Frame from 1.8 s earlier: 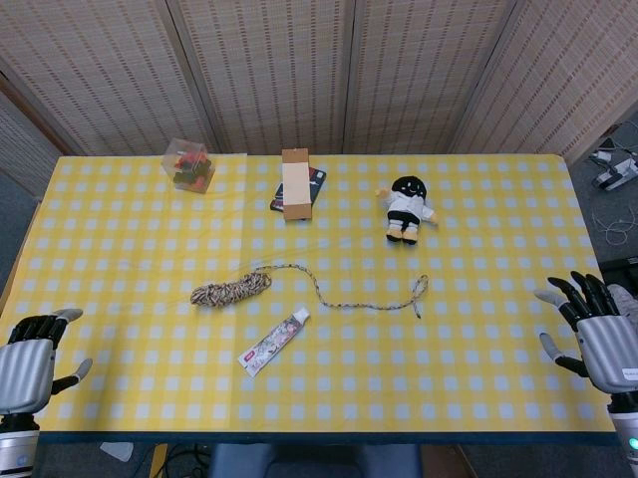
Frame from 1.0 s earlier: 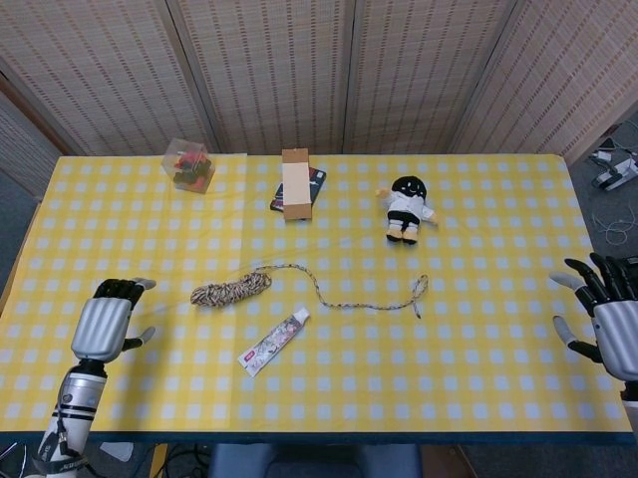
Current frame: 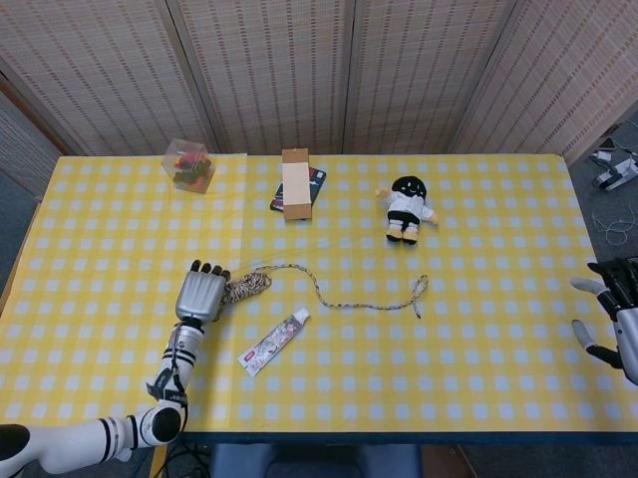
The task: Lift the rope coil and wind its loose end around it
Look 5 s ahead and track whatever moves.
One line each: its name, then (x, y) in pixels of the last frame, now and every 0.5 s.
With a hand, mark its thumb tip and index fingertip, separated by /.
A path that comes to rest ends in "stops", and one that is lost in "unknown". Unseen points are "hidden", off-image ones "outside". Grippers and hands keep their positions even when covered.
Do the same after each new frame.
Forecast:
speckled rope coil: (237, 290) (237, 290) (237, 290) (236, 285) (237, 272) (236, 264) (241, 271) (251, 283) (259, 291) (260, 295) (258, 297)
left robot hand: (224, 308)/(228, 274) (238, 308)/(231, 274) (233, 304)/(228, 274) (230, 300)/(226, 272) (235, 288)/(226, 265) (238, 281)/(226, 261) (245, 288)/(233, 266) (254, 300)/(242, 277) (261, 308)/(250, 285) (262, 312)/(251, 288) (260, 315)/(250, 291)
right robot hand: (574, 322)/(571, 282) (579, 323)/(576, 284) (580, 324)/(577, 287) (580, 324)/(576, 289) (574, 323)/(570, 289) (545, 317)/(539, 291) (496, 304)/(488, 283) (439, 287)/(435, 272) (409, 277)/(404, 263) (394, 274)/(389, 262) (386, 274)/(382, 263)

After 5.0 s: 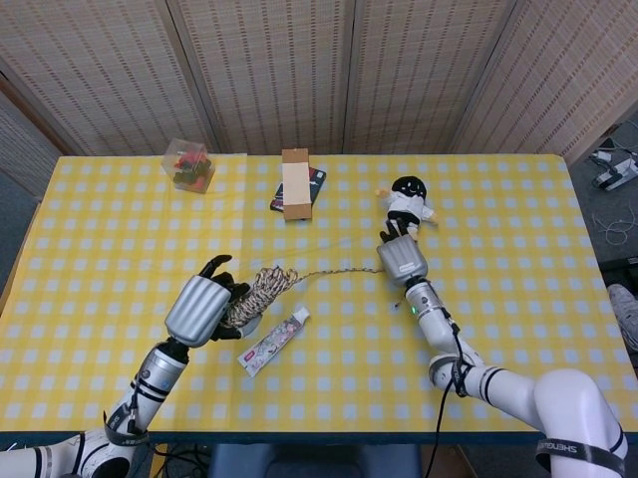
speckled rope coil: (258, 297) (254, 298) (253, 298) (252, 299) (240, 273) (237, 253) (256, 256) (283, 283) (302, 285) (275, 271) (252, 248)
left robot hand: (260, 315)/(250, 291) (257, 316)/(246, 292) (256, 316)/(245, 292) (255, 317)/(244, 293) (245, 290)/(232, 269) (244, 270)/(229, 250) (266, 270)/(249, 251) (297, 295)/(277, 270) (303, 310)/(287, 280) (281, 292)/(265, 265) (260, 270)/(243, 243)
right robot hand: (386, 274)/(382, 263) (382, 273)/(378, 266) (382, 272)/(378, 265) (382, 271)/(379, 265) (368, 275)/(364, 268) (343, 279)/(338, 271) (300, 278)/(295, 270) (281, 258)/(276, 250) (303, 234)/(300, 227) (334, 240)/(331, 233) (353, 275)/(349, 268)

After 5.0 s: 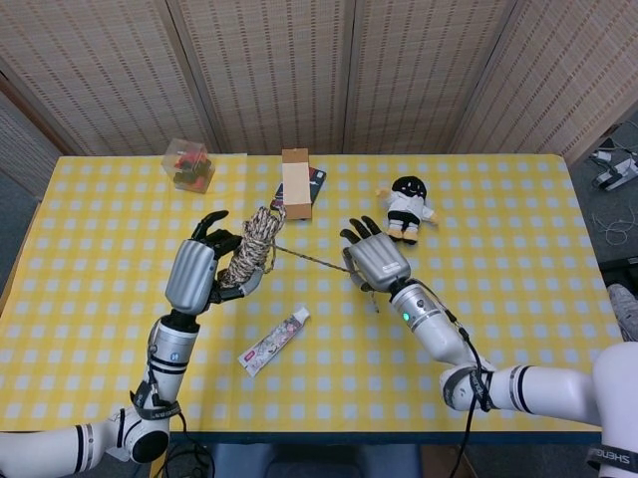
speckled rope coil: (252, 248) (242, 238) (249, 244) (264, 268) (281, 285) (293, 291) (294, 285) (291, 280) (287, 275) (282, 270) (279, 263)
left robot hand: (260, 270)/(243, 243) (252, 257)/(232, 235) (256, 259)/(239, 240) (274, 283)/(257, 260) (293, 299)/(274, 274) (303, 305)/(285, 278) (297, 300)/(284, 271) (291, 295)/(279, 266) (286, 290)/(273, 261) (282, 286)/(268, 256) (280, 278)/(264, 250)
right robot hand: (353, 275)/(349, 268) (346, 296)/(341, 289) (305, 296)/(297, 288) (278, 280)/(270, 270) (266, 268)/(260, 259) (270, 257)/(264, 248) (289, 246)/(285, 238) (299, 241)/(296, 234) (304, 245)/(301, 237) (308, 258)/(303, 239) (308, 271)/(301, 257)

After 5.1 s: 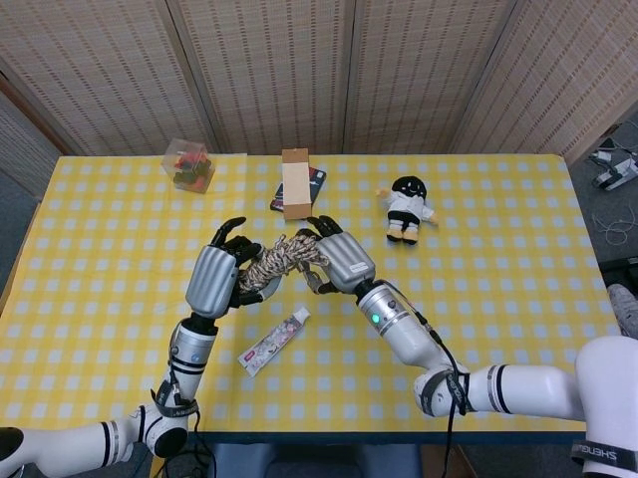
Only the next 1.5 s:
speckled rope coil: (278, 262) (273, 261) (257, 250) (239, 245)
left robot hand: (279, 277)/(263, 249) (275, 275)/(259, 248) (259, 265)/(242, 239) (241, 259)/(223, 234)
right robot hand: (308, 274)/(300, 261) (321, 284)/(299, 226) (377, 282)/(360, 212) (439, 291)/(429, 217)

